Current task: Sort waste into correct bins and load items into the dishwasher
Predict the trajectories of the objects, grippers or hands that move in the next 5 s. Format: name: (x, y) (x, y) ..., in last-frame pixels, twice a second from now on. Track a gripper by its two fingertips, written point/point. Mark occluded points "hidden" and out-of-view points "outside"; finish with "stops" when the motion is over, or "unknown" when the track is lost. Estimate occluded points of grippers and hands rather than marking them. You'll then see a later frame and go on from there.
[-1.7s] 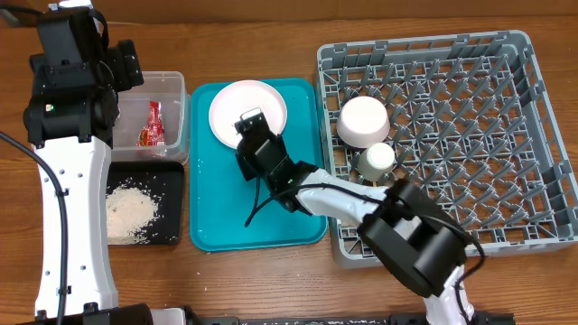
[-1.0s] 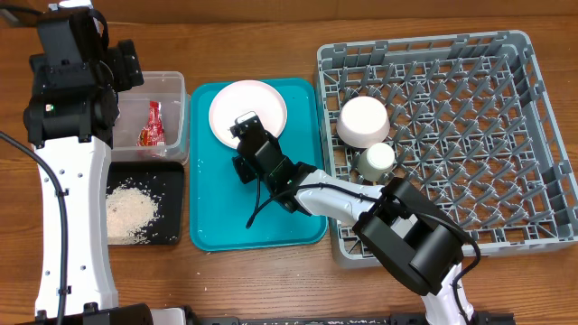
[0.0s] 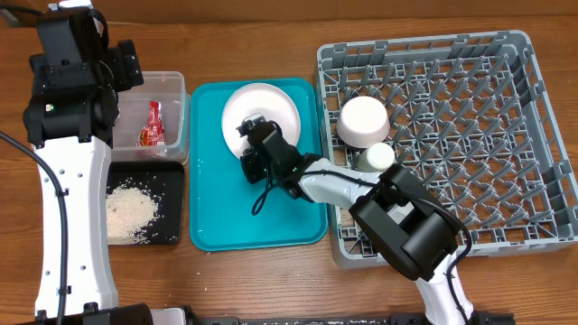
pink plate: (261, 122) (246, 164) (239, 188) (238, 190) (238, 190) (238, 190) (238, 189) (236, 181) (231, 177) (234, 172) (268, 100)
robot's right gripper: (246, 157)/(247, 157) (232, 197)/(232, 197) (221, 215)/(228, 211) (257, 169)/(271, 162) (269, 172)/(281, 165) (272, 173)/(278, 170) (274, 170)/(274, 170) (269, 157)/(269, 157) (266, 161)/(269, 159) (265, 158)/(265, 158) (312, 90)/(312, 90)

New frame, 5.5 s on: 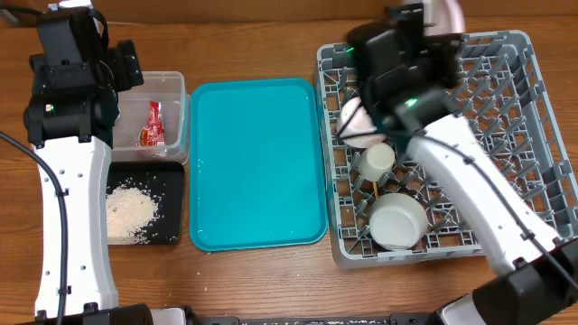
pink plate: (439, 25) (460, 69) (434, 86) (427, 91) (427, 103) (427, 108) stops
robot's right gripper: (463, 46)/(463, 46) (493, 69)/(493, 69) (467, 89)/(467, 89) (460, 77)/(461, 77) (458, 76)/(458, 76) (442, 88)/(453, 81) (380, 97)/(424, 78) (350, 102)/(392, 86) (350, 102)/(392, 87) (349, 104)/(391, 88) (358, 89)/(405, 72)

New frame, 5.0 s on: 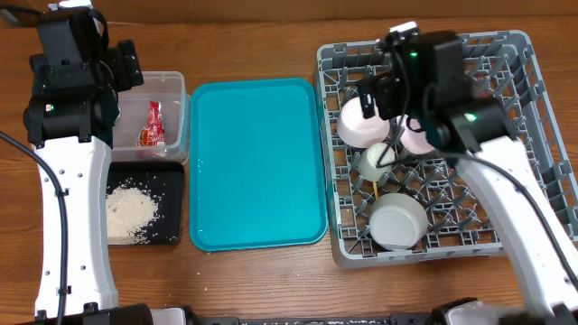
robot's right gripper: (358, 89)/(405, 72) (390, 79)/(450, 58) (425, 125)/(493, 102) (430, 201)/(492, 178) (432, 237)/(490, 215) (404, 219)/(454, 198) (380, 196)/(426, 174) (381, 201)/(426, 180) (389, 196)/(435, 179) (408, 188)/(457, 178) (408, 188)/(457, 178)

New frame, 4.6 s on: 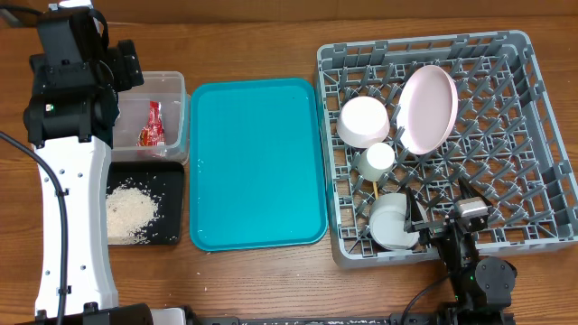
robot's left gripper: (59, 67)/(119, 56) (59, 67)/(119, 56) (59, 67)/(119, 56) (59, 67)/(119, 56) (59, 56)/(126, 45) (73, 63)/(149, 56) (134, 169)/(188, 168) (153, 250)/(199, 252) (154, 250)/(199, 251) (140, 174)/(191, 166) (132, 183)/(183, 172)

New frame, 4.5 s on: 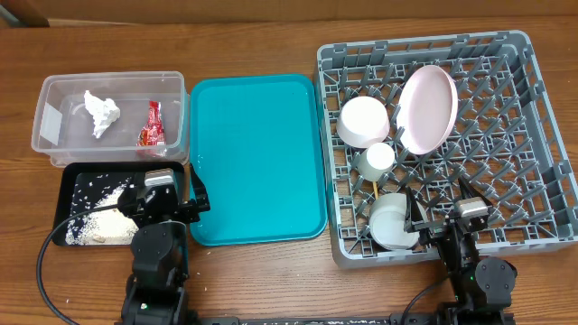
robot's left gripper: (140, 174)/(191, 166) (132, 183)/(183, 172) (128, 195)/(177, 182) (122, 203)/(172, 187) (135, 197)/(185, 188) stops

